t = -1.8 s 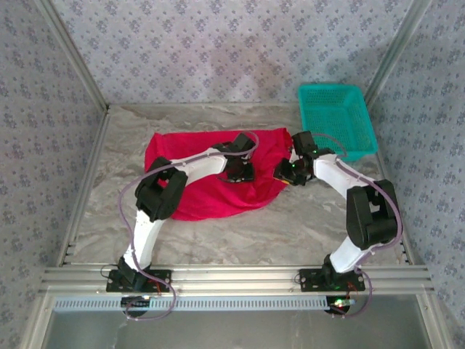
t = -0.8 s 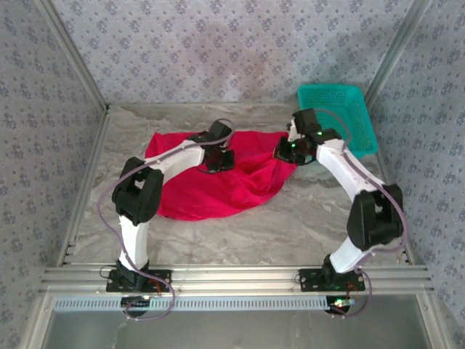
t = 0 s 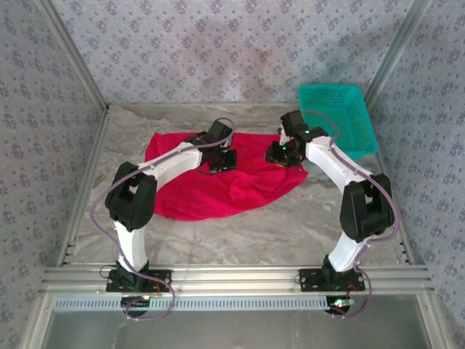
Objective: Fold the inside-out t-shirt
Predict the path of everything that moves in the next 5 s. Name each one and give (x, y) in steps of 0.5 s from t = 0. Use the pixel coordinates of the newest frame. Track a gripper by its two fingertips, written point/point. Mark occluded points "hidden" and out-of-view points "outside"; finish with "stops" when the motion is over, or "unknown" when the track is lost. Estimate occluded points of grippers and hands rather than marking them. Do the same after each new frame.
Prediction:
robot's left gripper: (233, 167)/(233, 167) (233, 167)/(233, 167) (225, 163)/(225, 163) (231, 164)/(231, 164) (239, 170)/(239, 170) (235, 171)/(235, 171) (231, 165)/(231, 165) (234, 168)/(234, 168) (194, 173)/(196, 172) (163, 198)/(166, 196) (154, 205)/(160, 202)
robot's right gripper: (269, 160)/(277, 162) (257, 172)/(266, 173) (266, 158)/(267, 158) (280, 191)/(285, 192) (262, 171)/(273, 173) (261, 176)/(261, 176) (274, 173)/(277, 172) (273, 182)/(282, 182) (268, 206)/(284, 208) (261, 215)/(273, 216) (266, 202)/(267, 202)

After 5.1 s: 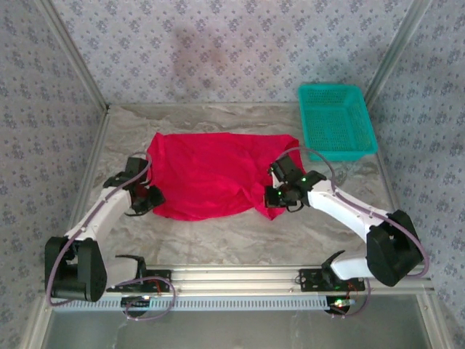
robot's left gripper: (153, 206)/(161, 202) (155, 193)/(164, 190) (154, 194)/(163, 193) (151, 194)/(151, 194) (175, 150)/(175, 150) (172, 166)/(172, 166) (161, 171)/(168, 166) (162, 168)/(172, 163) (167, 166)/(176, 162) (164, 170)/(172, 168) (168, 169)/(168, 169)
robot's right gripper: (267, 202)/(268, 202) (269, 200)/(269, 200) (271, 201)/(272, 201) (278, 197)/(279, 197) (291, 168)/(292, 168) (304, 163)/(305, 163) (306, 162)/(307, 163) (304, 162)/(304, 162) (300, 164)/(301, 164) stops

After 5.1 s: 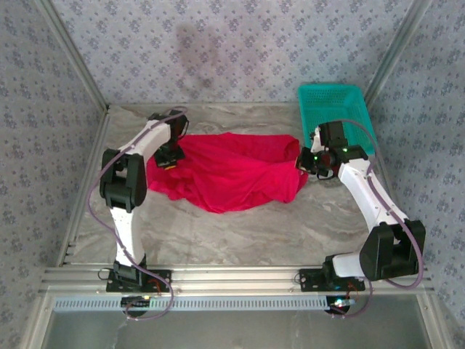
red t-shirt: (226, 170) (227, 167) (233, 167) (234, 168) (235, 168) (235, 168) (235, 168) (235, 168) (235, 168) (234, 168) (228, 147)
robot's left gripper: (168, 168)/(168, 168) (158, 133)/(158, 133) (163, 143)/(163, 143) (164, 150)/(167, 146) (193, 150)/(208, 150) (169, 166)/(177, 167) (143, 160)/(148, 160) (171, 162)/(175, 162) (172, 167)/(180, 165) (170, 158)/(170, 158) (152, 120)/(152, 120)
robot's right gripper: (298, 165)/(299, 165) (307, 147)/(308, 147) (329, 146)/(329, 146) (327, 147)/(328, 147) (323, 148)/(323, 148) (322, 148)/(322, 148) (325, 148)/(325, 148) (323, 148)/(324, 148) (321, 147)/(322, 148) (321, 146)/(321, 146) (328, 117)/(328, 118)

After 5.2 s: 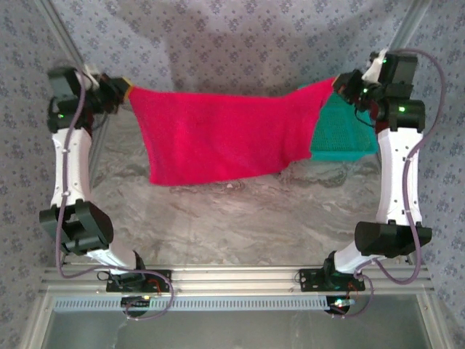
red t-shirt: (225, 133) (209, 81) (215, 137) (220, 192) (216, 192) (210, 178) (203, 164) (202, 164) (202, 161) stops
robot's left gripper: (131, 85)/(131, 85) (42, 18)/(42, 18) (69, 41)/(69, 41) (125, 99)/(133, 91) (177, 163)/(187, 157) (170, 172)/(177, 164) (160, 147)/(169, 141) (196, 199)/(204, 196) (215, 198)/(224, 196) (235, 188)/(244, 189) (243, 187)/(243, 187)
robot's right gripper: (336, 83)/(336, 83) (370, 30)/(370, 30) (369, 26)/(369, 26) (298, 77)/(309, 88) (271, 150)/(285, 157) (267, 175)/(281, 180) (264, 145)/(277, 149) (252, 211)/(264, 211) (248, 184)/(249, 184) (251, 181)/(252, 181) (250, 177)/(258, 179)

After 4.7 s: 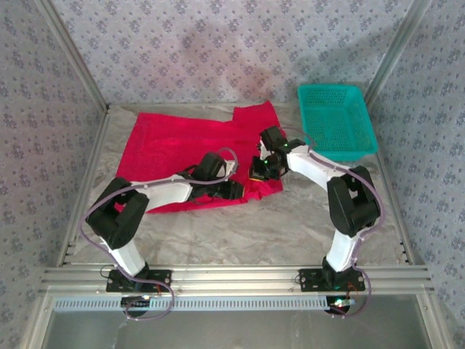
robot's left gripper: (238, 192)/(243, 193) (241, 182)/(241, 182) (233, 179)/(233, 179) (222, 170)/(222, 170) (229, 177)/(229, 177) (228, 176)/(228, 176) (229, 171)/(229, 171) (233, 179)/(235, 179) (233, 188)/(243, 184) (238, 184)/(238, 184) (240, 170)/(241, 169)
robot's right gripper: (251, 177)/(252, 178) (256, 188)/(264, 190) (242, 186)/(245, 187) (256, 207)/(256, 207) (241, 191)/(250, 191) (237, 186)/(242, 185) (249, 176)/(249, 176) (252, 181)/(252, 181) (252, 179)/(252, 179) (254, 177)/(254, 177) (260, 174)/(261, 174)

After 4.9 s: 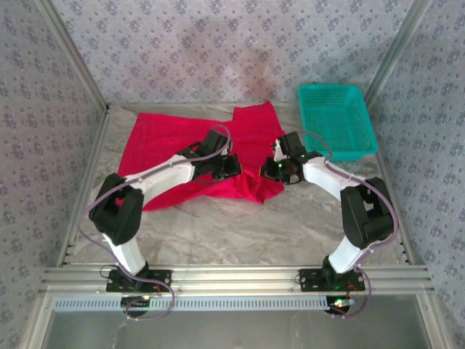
robot's left gripper: (239, 172)/(239, 172) (240, 180)/(247, 178) (242, 187)/(247, 186) (240, 179)/(240, 179) (224, 211)/(228, 211) (212, 189)/(217, 186) (211, 195)/(216, 192) (209, 192)/(215, 190) (210, 195)/(219, 190) (211, 198)/(219, 194) (208, 195)/(215, 190)
robot's right gripper: (261, 174)/(262, 174) (259, 176)/(259, 176) (260, 176)/(260, 176) (269, 175)/(270, 175) (264, 178)/(268, 179) (246, 191)/(255, 192) (240, 182)/(241, 182) (223, 164)/(231, 164) (232, 181)/(240, 181) (247, 165)/(251, 165) (234, 177)/(242, 174)

